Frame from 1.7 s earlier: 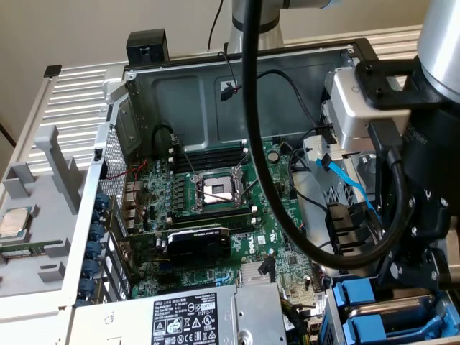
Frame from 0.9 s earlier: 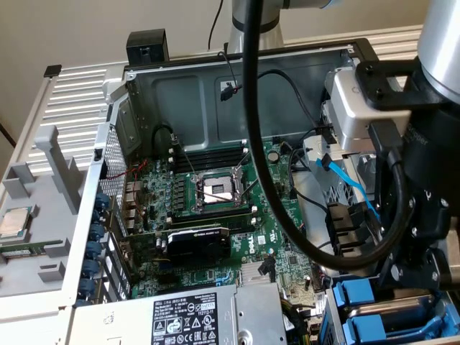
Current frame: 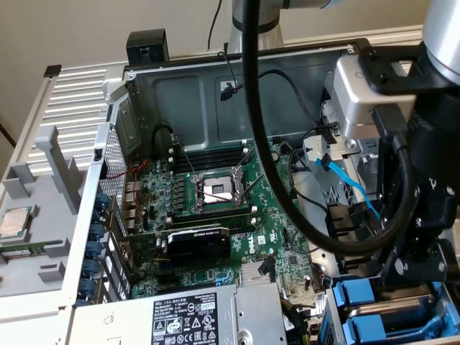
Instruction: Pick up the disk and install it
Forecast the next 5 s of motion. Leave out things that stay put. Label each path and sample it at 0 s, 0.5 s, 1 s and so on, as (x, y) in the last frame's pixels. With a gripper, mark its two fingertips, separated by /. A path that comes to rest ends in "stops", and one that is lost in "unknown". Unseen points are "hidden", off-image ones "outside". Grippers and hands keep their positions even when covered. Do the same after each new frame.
black two-finger gripper: (385, 281)/(382, 272) (388, 275)/(385, 266) (390, 271)/(388, 261) (393, 268)/(390, 259) (395, 266)/(392, 257) (394, 265)/(391, 255) (394, 261)/(389, 244) (395, 261)/(387, 237) (397, 261)/(385, 231) (399, 262)/(385, 230) (401, 263)/(385, 230)

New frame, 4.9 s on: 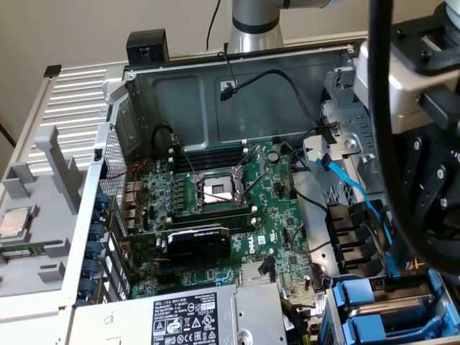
black two-finger gripper: (400, 263)/(385, 230) (401, 264)/(386, 230) (402, 265)/(386, 230) (402, 265)/(387, 231) (401, 266)/(387, 231) (401, 267)/(388, 232) (401, 267)/(388, 232) (401, 268)/(389, 234) (402, 268)/(390, 236) (403, 268)/(391, 238) (404, 268)/(393, 239)

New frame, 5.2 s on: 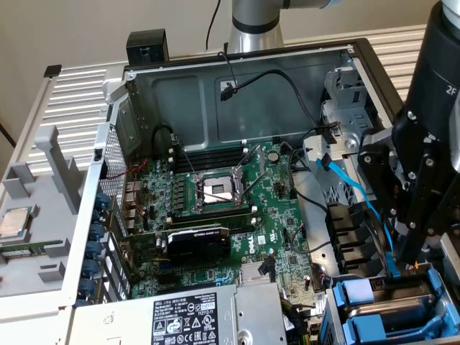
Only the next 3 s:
black two-finger gripper: (404, 268)/(393, 240) (405, 268)/(395, 241) (406, 267)/(396, 243) (407, 267)/(398, 244) (408, 266)/(399, 245) (409, 264)/(402, 247) (411, 262)/(404, 248)

